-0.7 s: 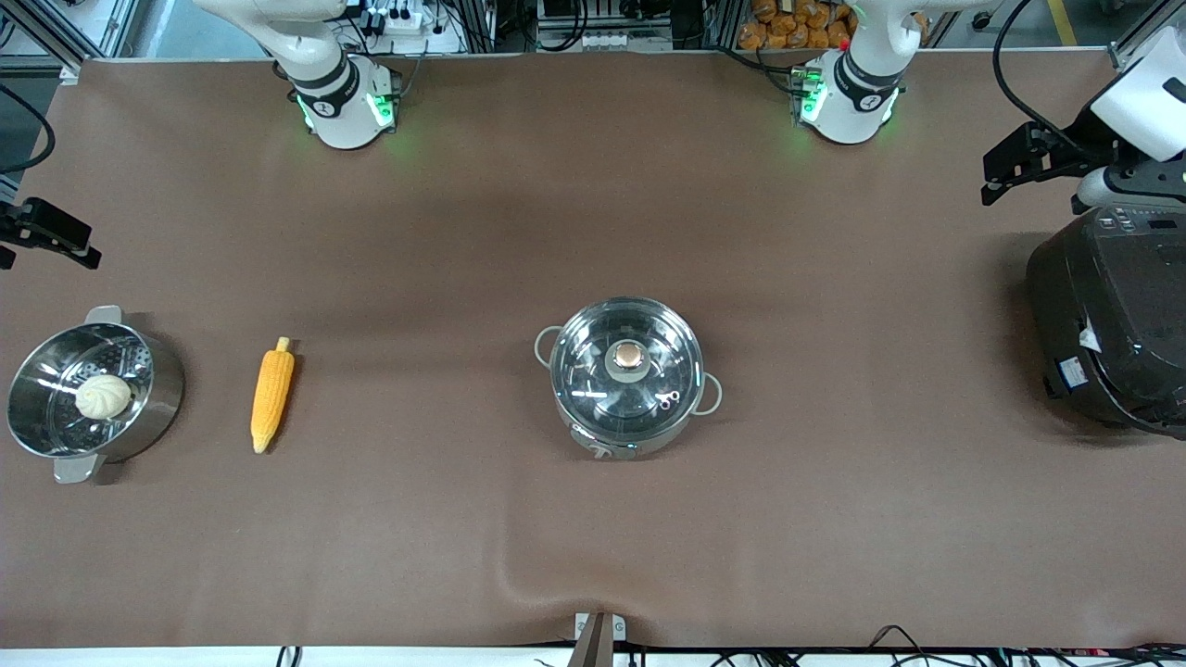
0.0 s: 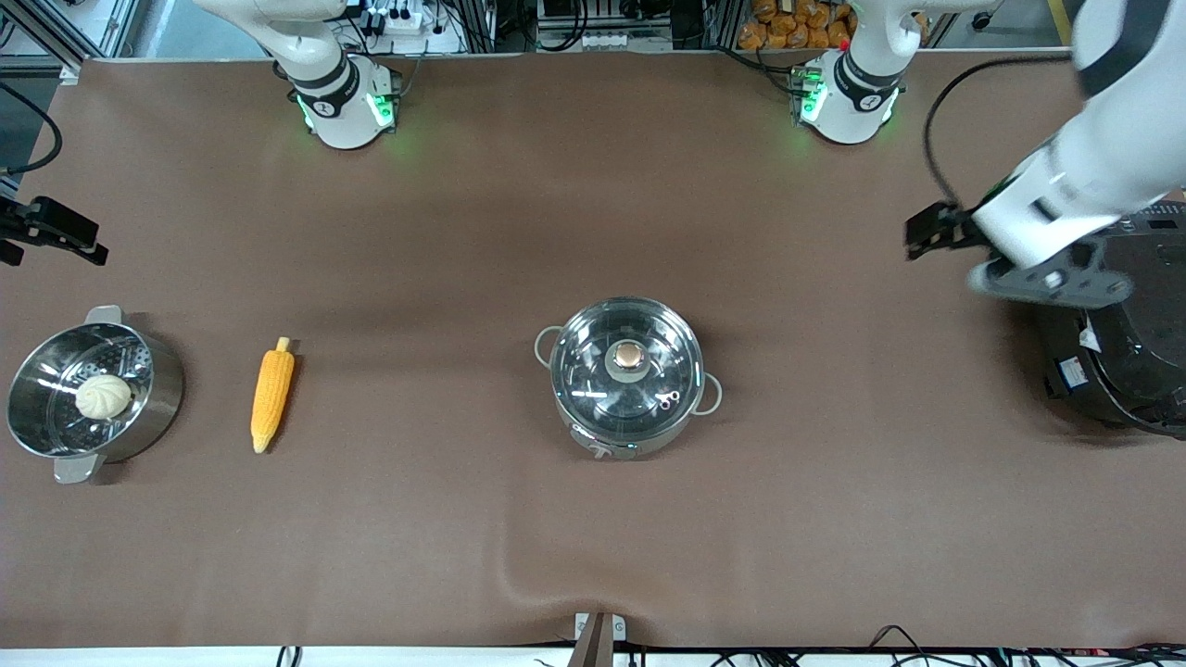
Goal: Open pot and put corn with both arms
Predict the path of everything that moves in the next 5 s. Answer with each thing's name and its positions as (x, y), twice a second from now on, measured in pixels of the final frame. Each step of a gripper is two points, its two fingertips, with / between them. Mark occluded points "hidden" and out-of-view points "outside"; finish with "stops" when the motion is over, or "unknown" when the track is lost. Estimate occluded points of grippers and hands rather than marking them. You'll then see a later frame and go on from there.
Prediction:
glass pot lid with knob: (628, 367) (628, 367) (628, 367) (628, 367) (635, 370) (713, 393) (848, 429) (839, 434) (830, 438) stops
yellow corn cob: (272, 395) (272, 395) (272, 395) (272, 395) (274, 395) (283, 399) (325, 404) (426, 398) (528, 392) (608, 385) (622, 378)
robot's left gripper: (914, 252)/(990, 261) (733, 322)/(798, 332) (618, 340)/(675, 348) (603, 347)/(655, 352) (614, 350)/(643, 352) (695, 370)/(727, 365) (869, 425)/(897, 413) (825, 427)/(851, 417) (821, 430)/(847, 420) (833, 434)/(885, 418) (887, 382)/(953, 372)
robot's right gripper: (24, 258)/(101, 258) (93, 320)/(162, 318) (194, 369)/(251, 365) (234, 390)/(283, 388) (261, 392)/(302, 392) (271, 399)/(293, 398) (316, 403)/(334, 402) (472, 372)/(492, 374) (582, 381)/(602, 383) (602, 380)/(635, 382) (528, 384)/(584, 390)

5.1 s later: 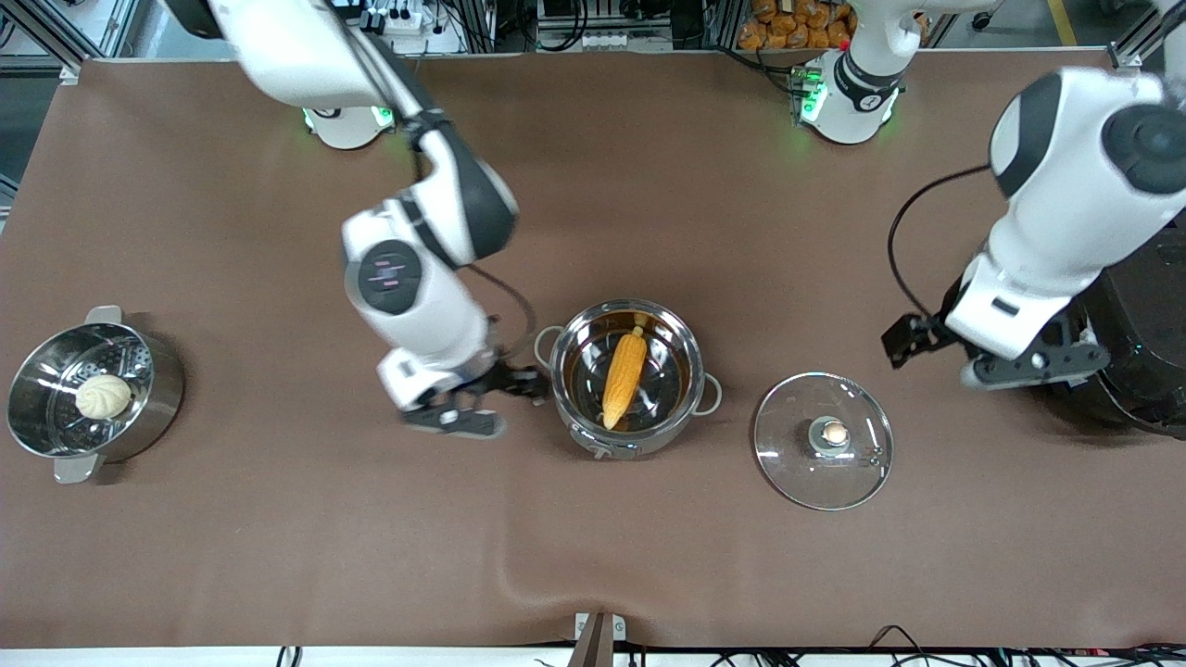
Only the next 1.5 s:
robot's left gripper: (896, 363)/(966, 353) (923, 253)/(1003, 253) (954, 214)/(1039, 223) (953, 205)/(1039, 215)
robot's right gripper: (483, 394)/(541, 401) (258, 395)/(324, 395) (89, 293)/(160, 294) (33, 242)/(107, 246)

